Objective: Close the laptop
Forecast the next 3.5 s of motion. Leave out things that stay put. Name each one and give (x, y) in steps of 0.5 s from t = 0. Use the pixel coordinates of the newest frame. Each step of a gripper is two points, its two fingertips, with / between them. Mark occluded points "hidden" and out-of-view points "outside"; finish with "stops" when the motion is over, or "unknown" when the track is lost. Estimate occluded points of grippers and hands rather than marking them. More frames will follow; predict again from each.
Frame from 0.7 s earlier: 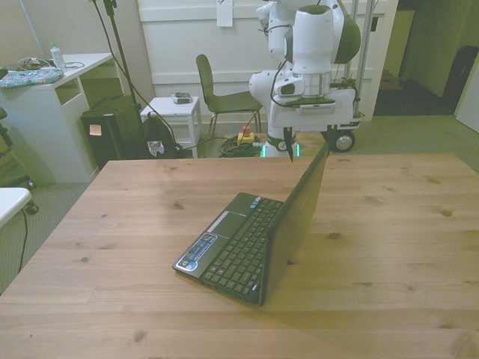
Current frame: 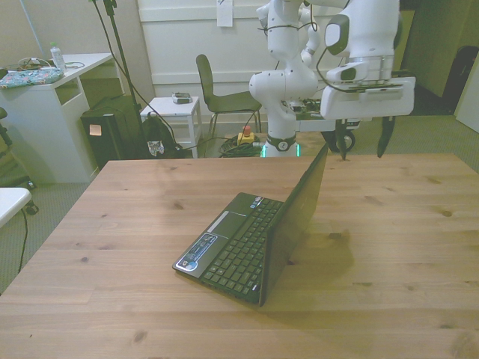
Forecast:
black laptop: (257, 236) (257, 236) (257, 236) (257, 236) (254, 236) (249, 238) (243, 240) (239, 241)
robot gripper: (344, 159)/(379, 157) (351, 172)/(396, 171) (338, 179)/(390, 179) (309, 175)/(355, 178) (296, 176)/(325, 179) (271, 183)/(290, 186) (247, 191)/(256, 192) (233, 195)/(235, 196)

